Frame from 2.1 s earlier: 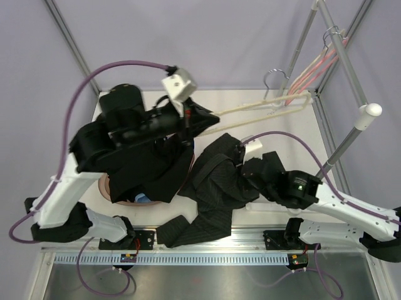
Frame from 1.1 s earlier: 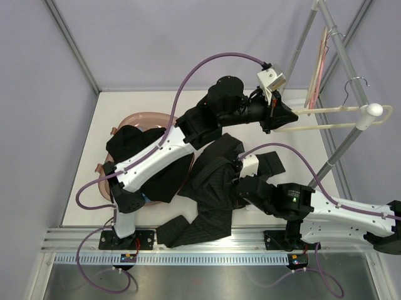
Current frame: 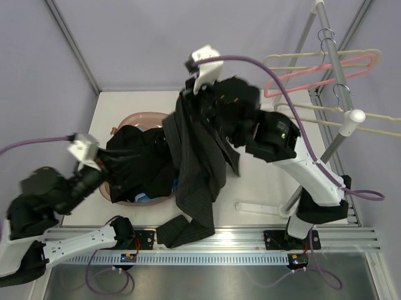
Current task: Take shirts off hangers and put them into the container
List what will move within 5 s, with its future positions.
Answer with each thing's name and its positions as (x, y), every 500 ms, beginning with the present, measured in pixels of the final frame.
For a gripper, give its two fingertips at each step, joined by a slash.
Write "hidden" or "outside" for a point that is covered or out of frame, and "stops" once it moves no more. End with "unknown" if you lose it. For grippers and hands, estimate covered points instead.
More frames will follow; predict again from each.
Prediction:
cream plastic hanger: (337, 118) (333, 120) (328, 113) (326, 119) (322, 119) (319, 116) (324, 117) stops
dark pinstriped shirt: (198, 164) (173, 132) (172, 128) (177, 133) (151, 115) (136, 108) (126, 93) (123, 82) (122, 76) (136, 97) (142, 119)
robot's left gripper: (135, 152)/(141, 156) (155, 180)/(157, 182) (197, 184)/(199, 188) (216, 138)/(220, 141) (167, 109)/(170, 111) (146, 102)/(149, 103) (122, 82)/(126, 82) (114, 69)/(118, 70) (119, 63)/(123, 64) (147, 93)/(149, 94) (169, 131)/(170, 131)
robot's right gripper: (182, 93)/(182, 93) (177, 1)/(177, 1) (144, 27)/(144, 27) (147, 64)/(147, 64) (170, 91)/(170, 91) (172, 88)/(172, 88) (191, 79)/(191, 79) (201, 72)/(201, 72) (204, 68)/(204, 68) (201, 75)/(201, 75) (181, 83)/(181, 83)

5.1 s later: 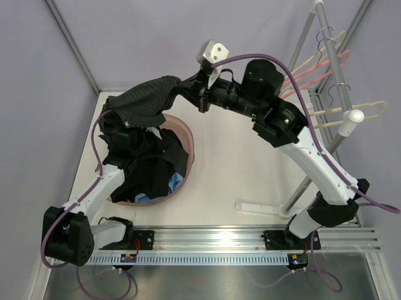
dark pinstriped shirt: (143, 122) (147, 124) (149, 125) (150, 125) (151, 127) (151, 133) (151, 139) (149, 145) (151, 146) stops
robot's left gripper: (173, 141)/(174, 141) (195, 153)/(198, 155) (189, 175)/(194, 179) (199, 201)/(201, 204) (200, 203)/(205, 209) (181, 186)/(187, 192) (167, 179)/(174, 184) (170, 178)/(180, 184) (173, 175)/(182, 182) (183, 164)/(196, 172) (179, 132)/(194, 137)
robot's right gripper: (173, 87)/(173, 87) (169, 91)/(169, 91) (182, 90)/(182, 90) (168, 76)/(168, 76) (163, 102)/(163, 102) (154, 117)/(154, 117) (149, 134)/(149, 134) (149, 165)/(149, 165) (149, 156)/(161, 144) (184, 142)/(203, 132) (206, 159)/(226, 150)

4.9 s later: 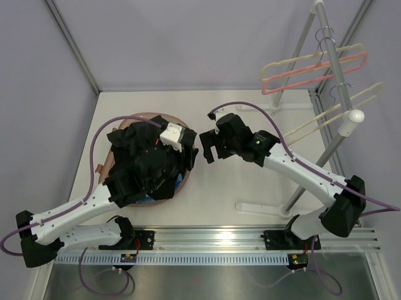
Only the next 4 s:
cream plastic hanger: (326, 116) (326, 112) (326, 108) (320, 120) (321, 117) (322, 114) stops
robot's left gripper: (183, 144)/(197, 149) (155, 128)/(179, 131) (134, 144)/(156, 146) (135, 152)/(153, 156) (145, 153)/(160, 160) (133, 153)/(143, 172) (131, 155)/(139, 176) stops
robot's right gripper: (206, 155)/(225, 146) (199, 181)/(216, 165) (226, 195)/(238, 176) (226, 204)/(236, 185) (240, 190)/(253, 168) (248, 191)/(262, 167) (247, 195)/(260, 170) stops

